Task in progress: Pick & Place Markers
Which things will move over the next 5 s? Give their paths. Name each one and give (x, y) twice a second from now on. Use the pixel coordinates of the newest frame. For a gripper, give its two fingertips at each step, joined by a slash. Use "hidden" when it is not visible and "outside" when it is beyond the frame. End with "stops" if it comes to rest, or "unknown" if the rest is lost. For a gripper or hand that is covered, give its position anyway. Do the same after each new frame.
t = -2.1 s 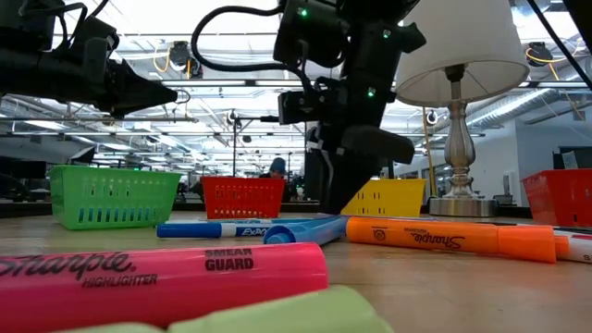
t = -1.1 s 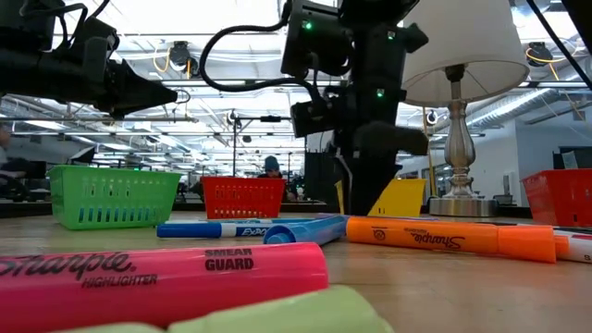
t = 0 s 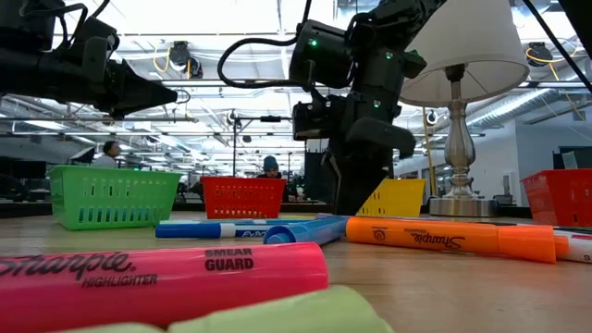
yellow marker: (340, 220) (341, 185) (352, 131) (371, 132) (370, 166) hidden hidden hidden hidden hidden hidden
robot's right gripper: (367, 254)/(366, 253) (335, 193)/(334, 192) (362, 113)/(361, 112) (373, 134)/(371, 133) (372, 166)/(370, 165) (368, 167)/(367, 166) (369, 168)/(363, 165) (366, 156)/(361, 154) outside (473, 8)/(473, 8) (465, 58)/(465, 58)

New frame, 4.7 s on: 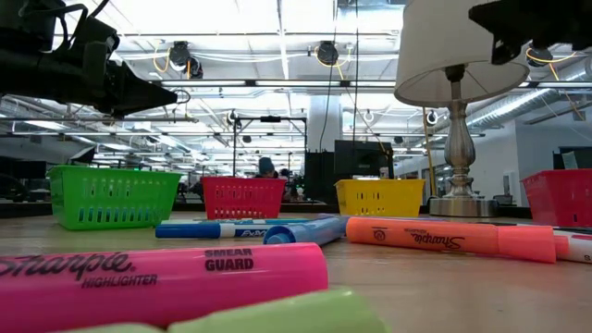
black marker: (507, 226) (507, 226) (507, 226) (507, 226) (507, 226) (507, 226) (507, 226) (496, 225) (489, 225) stops
robot's right gripper: (473, 6)/(473, 6) (463, 72)/(463, 72) (450, 88)/(450, 88) (501, 148)/(501, 148) (500, 159)/(491, 161) (500, 196)/(494, 194) (509, 213)/(503, 211) (487, 213)/(481, 210) (482, 215)/(476, 213) (476, 184)/(471, 185) (498, 201)/(494, 200)

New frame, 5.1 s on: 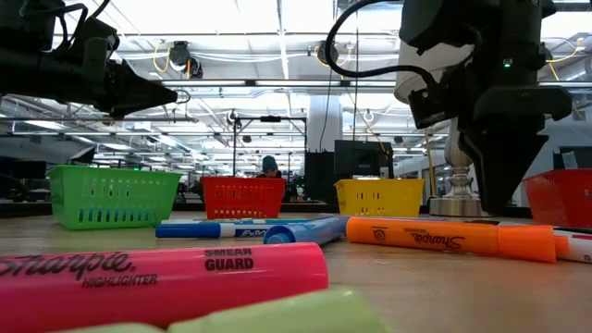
black marker: (488, 225) (488, 225) (475, 224) (464, 223) (464, 223) (464, 223) (464, 223) (464, 223) (464, 223) (463, 180) (529, 128)
robot's right gripper: (495, 203)/(492, 202) (495, 214)/(491, 214) (465, 212)/(461, 210) (458, 213)/(454, 210) (452, 170)/(444, 170) (466, 198)/(457, 196) (470, 201)/(461, 200) (495, 249)/(485, 245) (479, 244)/(477, 243) (464, 181)/(462, 180) (545, 101)/(540, 102)

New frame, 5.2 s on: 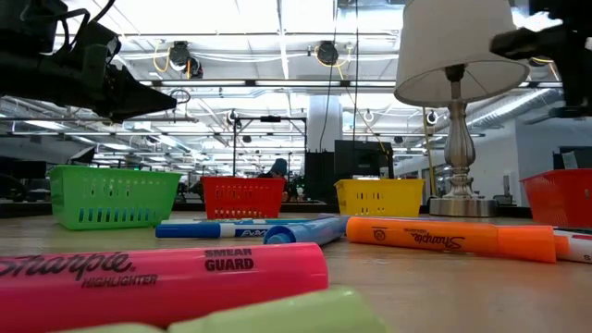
robot's left gripper: (177, 102)/(178, 100) (177, 102)/(178, 100) (177, 102)/(178, 100) (178, 101)/(178, 99) (178, 94)/(178, 92) (178, 94)/(178, 92) (178, 95)/(178, 94) (178, 84)/(178, 83) (213, 18)/(212, 14) outside (79, 125)/outside
robot's right gripper: outside/(588, 106) outside outside/(572, 143) outside outside outside (499, 7)/(498, 7) (499, 9)/(499, 9) outside outside outside

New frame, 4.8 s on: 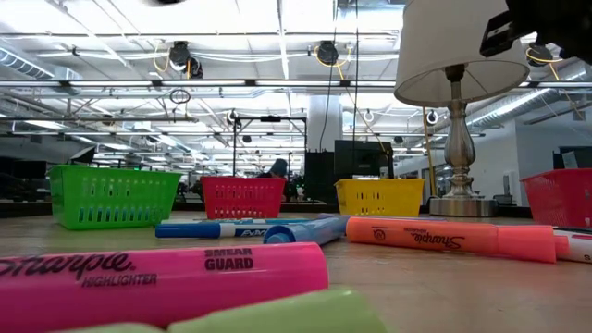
pink Sharpie highlighter: (153, 288) (150, 281) (146, 273) (143, 266) (115, 104) (150, 75) (164, 92) (123, 125) (91, 159) (97, 199) (100, 215)
robot's left gripper: outside (85, 191)/outside (105, 277)/outside (90, 291)/(71, 299) (81, 133)/(63, 127) (170, 15)/(161, 13) (142, 93)/(134, 94) (80, 129)/(70, 129) (84, 156)/(74, 156) (99, 158)/(68, 159) (125, 123)/(110, 124)

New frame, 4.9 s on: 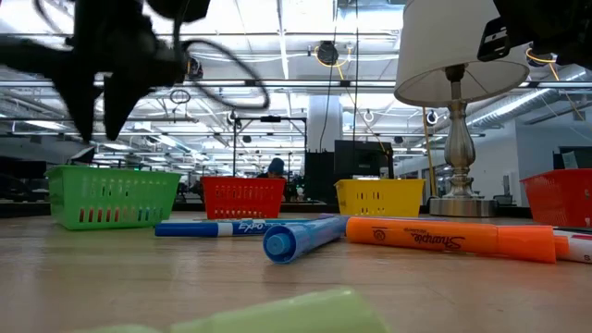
dark blue Expo marker: (242, 230) (242, 230) (242, 230) (241, 230) (240, 230) (239, 229) (240, 208) (240, 187) (243, 99) hidden hidden
robot's left gripper: (109, 137)/(86, 140) (273, 31)/(274, 30) (251, 165)/(253, 162) (237, 205)/(236, 205) (243, 204)/(243, 206) (240, 239)/(240, 247) (232, 254)/(232, 255) (238, 186)/(238, 186) (244, 89)/(243, 89) (226, 135)/(225, 136) (235, 166)/(235, 166)

